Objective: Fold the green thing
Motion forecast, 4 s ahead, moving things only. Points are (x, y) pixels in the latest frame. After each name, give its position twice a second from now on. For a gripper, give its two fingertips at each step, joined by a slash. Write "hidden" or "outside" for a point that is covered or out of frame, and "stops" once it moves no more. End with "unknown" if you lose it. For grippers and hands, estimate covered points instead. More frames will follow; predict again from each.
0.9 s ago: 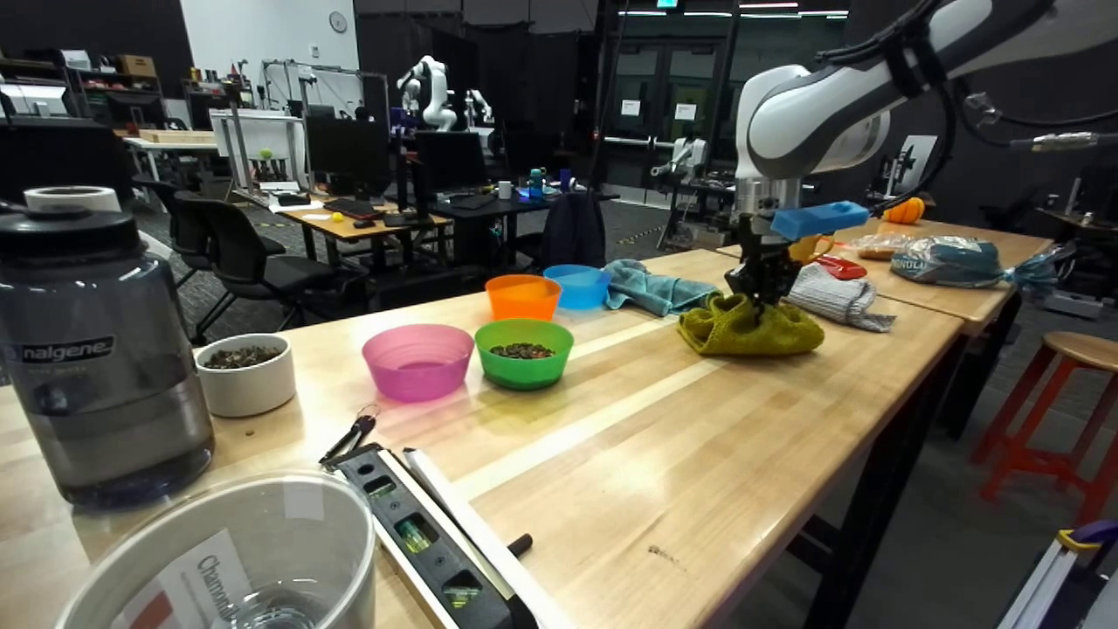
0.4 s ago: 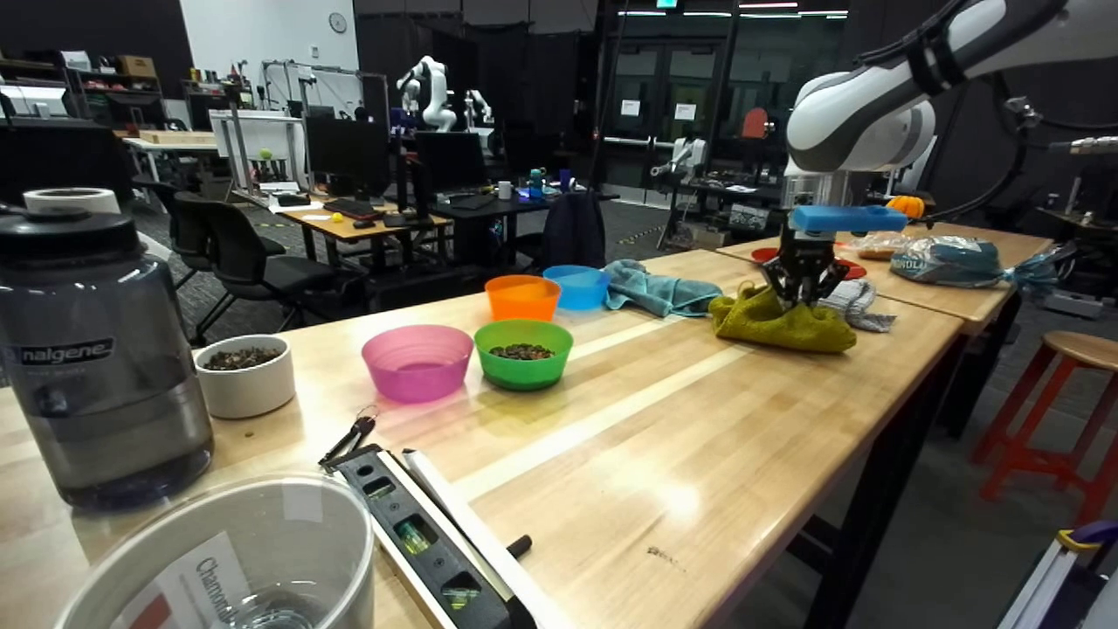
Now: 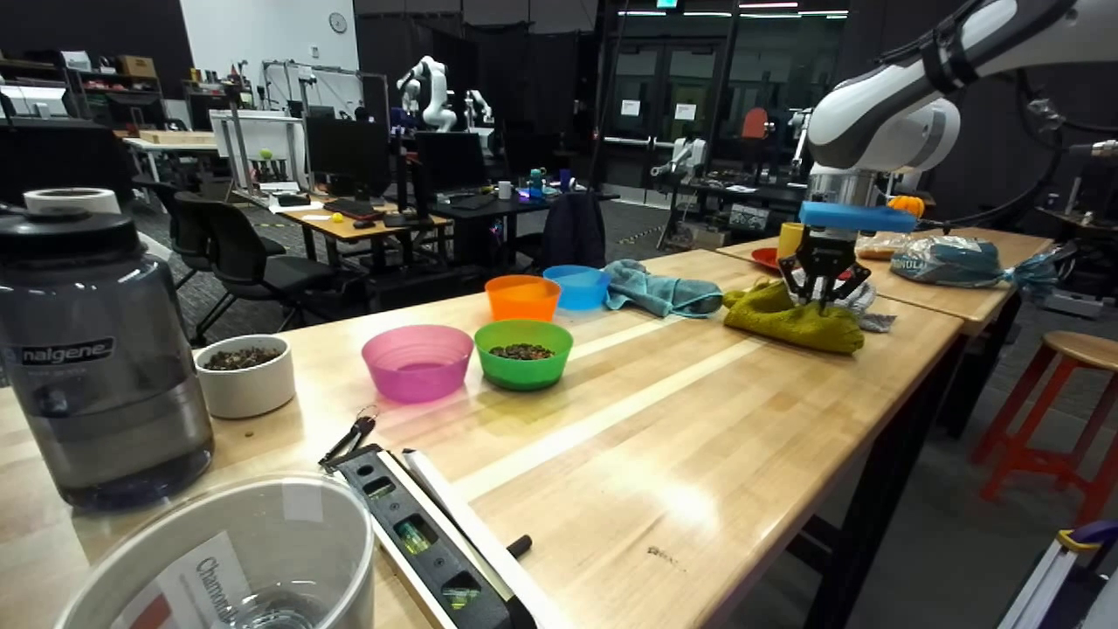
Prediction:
olive green towel: (795, 320) (807, 313) (809, 311) (817, 313) stops
gripper: (815, 324)/(805, 323) (832, 320)/(822, 318) (839, 320)/(821, 313) (871, 314)/(823, 297) (859, 271)/(802, 251) (824, 262)/(764, 249) (811, 265)/(755, 263) (822, 271)/(781, 282) (840, 279)/(815, 298)

